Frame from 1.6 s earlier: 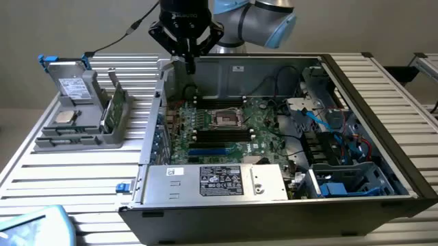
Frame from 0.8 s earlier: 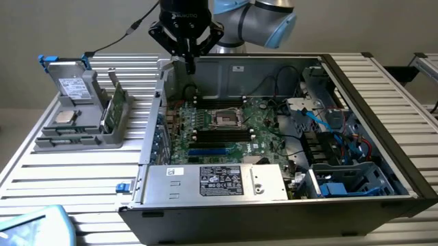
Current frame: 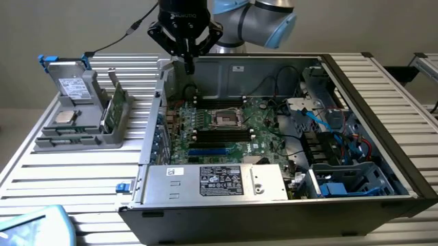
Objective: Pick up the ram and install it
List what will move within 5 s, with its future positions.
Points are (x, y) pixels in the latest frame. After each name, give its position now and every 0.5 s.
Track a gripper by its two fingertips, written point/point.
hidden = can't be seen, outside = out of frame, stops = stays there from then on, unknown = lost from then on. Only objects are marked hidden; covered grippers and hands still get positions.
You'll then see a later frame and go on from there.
gripper: (190, 71)/(190, 71) (183, 71)/(183, 71) (173, 72)/(172, 71) (161, 72)/(161, 72) (151, 73)/(150, 73) (142, 73)/(142, 73) (133, 73)/(132, 73) (122, 74)/(122, 74) (111, 75)/(111, 75) (99, 76)/(99, 76) (88, 76)/(87, 76)

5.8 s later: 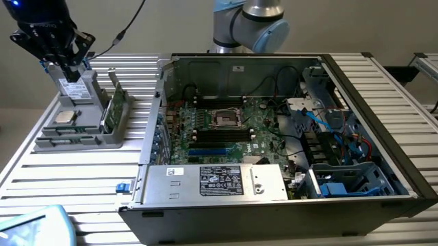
gripper: (74, 78)/(74, 78) (68, 79)/(67, 79) (61, 81)/(61, 81) (56, 82)/(55, 82) (49, 83)/(49, 83) (45, 84)/(45, 84) stops

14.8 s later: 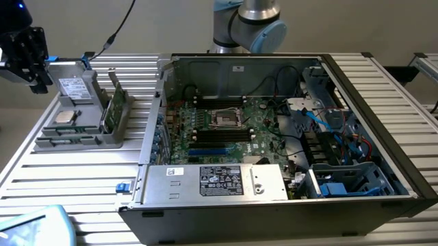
gripper: (46, 84)/(41, 91) (46, 83)/(41, 91) (48, 84)/(42, 94) (50, 88)/(44, 97) (52, 91)/(46, 101) (54, 94)/(48, 104) (55, 98)/(50, 107) (57, 101)/(52, 111) (58, 104)/(53, 114) (57, 107)/(52, 116) (53, 109)/(48, 119)

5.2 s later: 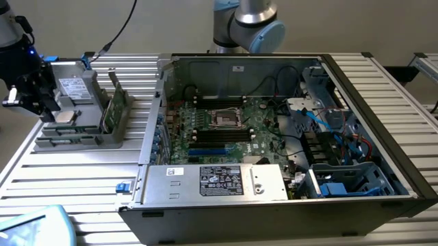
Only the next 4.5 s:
gripper: (54, 110)/(49, 119) (56, 112)/(51, 122) (58, 115)/(53, 124) (60, 117)/(55, 127) (62, 120)/(57, 130) (63, 123)/(59, 132) (65, 125)/(61, 135) (69, 127)/(64, 137) (71, 129)/(66, 139) (72, 130)/(68, 140)

